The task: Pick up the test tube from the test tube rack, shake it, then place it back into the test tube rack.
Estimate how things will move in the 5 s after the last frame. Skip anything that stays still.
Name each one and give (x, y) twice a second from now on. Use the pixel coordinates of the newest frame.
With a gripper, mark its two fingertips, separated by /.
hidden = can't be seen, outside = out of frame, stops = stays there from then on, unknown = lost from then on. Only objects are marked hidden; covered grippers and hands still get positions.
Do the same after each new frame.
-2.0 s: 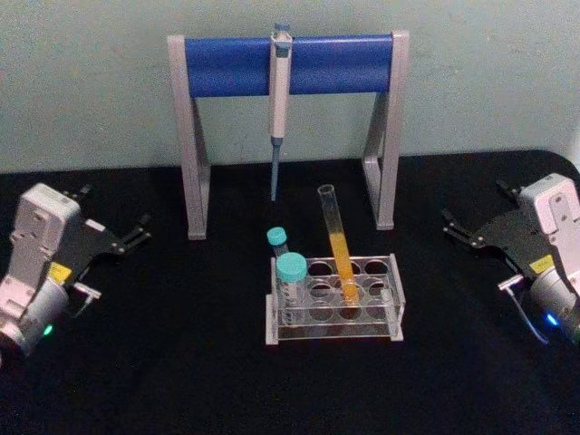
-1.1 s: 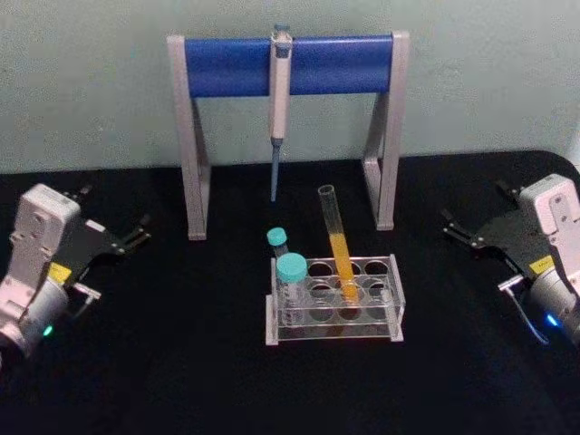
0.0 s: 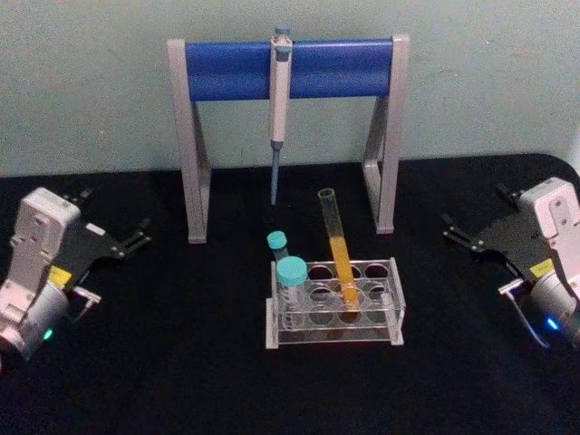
robot's right gripper: (451, 221)/(502, 192) (451, 221)/(502, 192) (447, 220)/(498, 190) (419, 230)/(468, 198) (383, 264)/(422, 227) (353, 281)/(386, 240) (329, 266)/(361, 227) (317, 263)/(349, 224) (319, 260)/(347, 225) (327, 250)/(340, 234) (331, 247)/(338, 238)

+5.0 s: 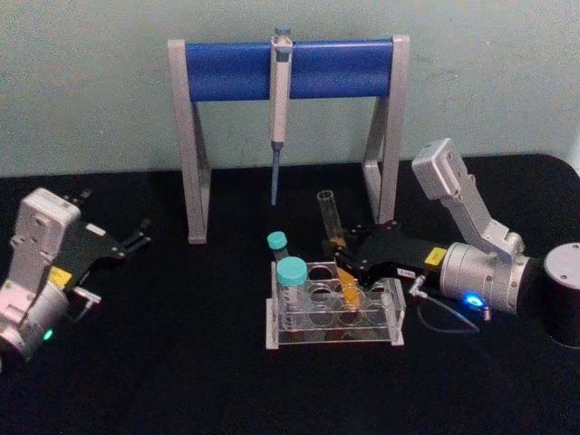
glass test tube with orange liquid: (339, 251) (343, 239) (354, 204) (365, 163) (360, 153) (386, 169) (351, 208) (340, 171) (357, 185) (374, 198) (347, 203)
robot's right gripper: (331, 247)/(338, 238) (334, 236)/(341, 227) (348, 212)/(356, 202) (356, 160)/(366, 151) (351, 155)/(361, 146) (378, 171)/(387, 162) (343, 210)/(352, 200) (333, 171)/(342, 163) (351, 162)/(360, 154) (377, 189)/(386, 181) (328, 205)/(337, 196)

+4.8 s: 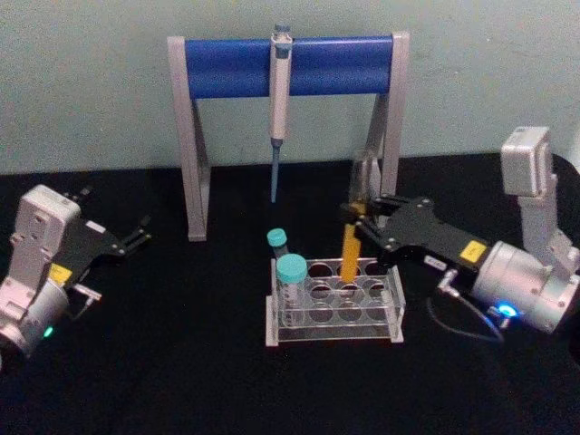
glass test tube with orange liquid: (355, 216) (333, 185) (352, 173) (379, 180) (340, 215) (345, 193) (350, 171) (351, 169) (351, 169) (351, 176) (353, 187)
robot's right gripper: (347, 215)/(356, 206) (328, 179)/(337, 171) (345, 168)/(355, 161) (374, 177)/(383, 169) (333, 214)/(342, 205) (329, 171)/(339, 163) (345, 166)/(354, 159) (344, 169)/(353, 162) (344, 170)/(354, 162) (343, 168)/(353, 160) (350, 198)/(359, 190)

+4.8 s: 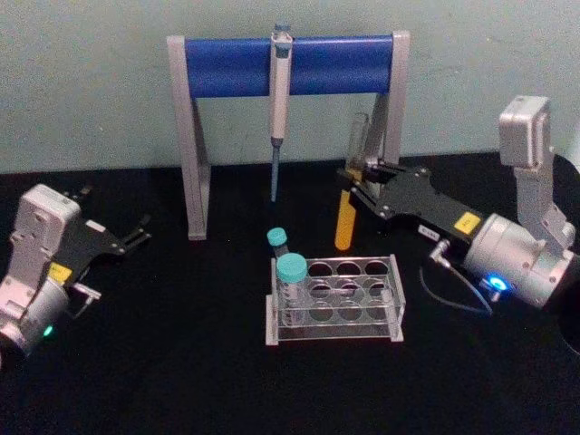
glass test tube with orange liquid: (352, 181) (355, 195) (357, 208) (359, 220) (355, 226) (353, 231) (352, 237) (351, 243) (351, 247) (349, 248) (341, 245)
robot's right gripper: (345, 182)/(354, 174) (359, 211)/(368, 203) (356, 216)/(365, 207) (352, 214)/(361, 206) (348, 225)/(357, 217) (347, 231)/(355, 223) (346, 237)/(354, 229) (344, 245)/(353, 237) (345, 249)/(353, 242) (345, 249)/(355, 241) (335, 256)/(361, 232)

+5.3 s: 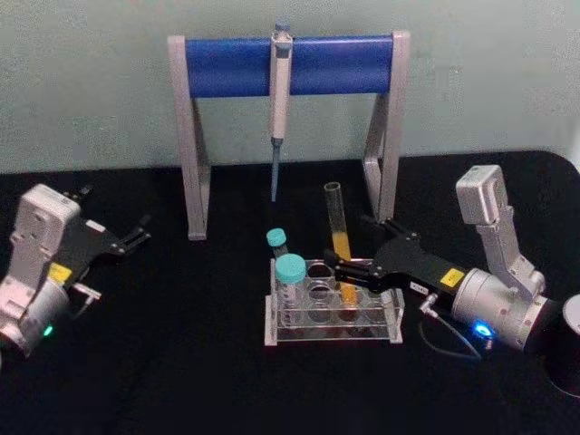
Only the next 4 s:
robot's right gripper: (331, 261)/(367, 229) (342, 259)/(380, 225) (416, 238)/(466, 213) (426, 272)/(476, 254) (417, 285)/(465, 266) stops

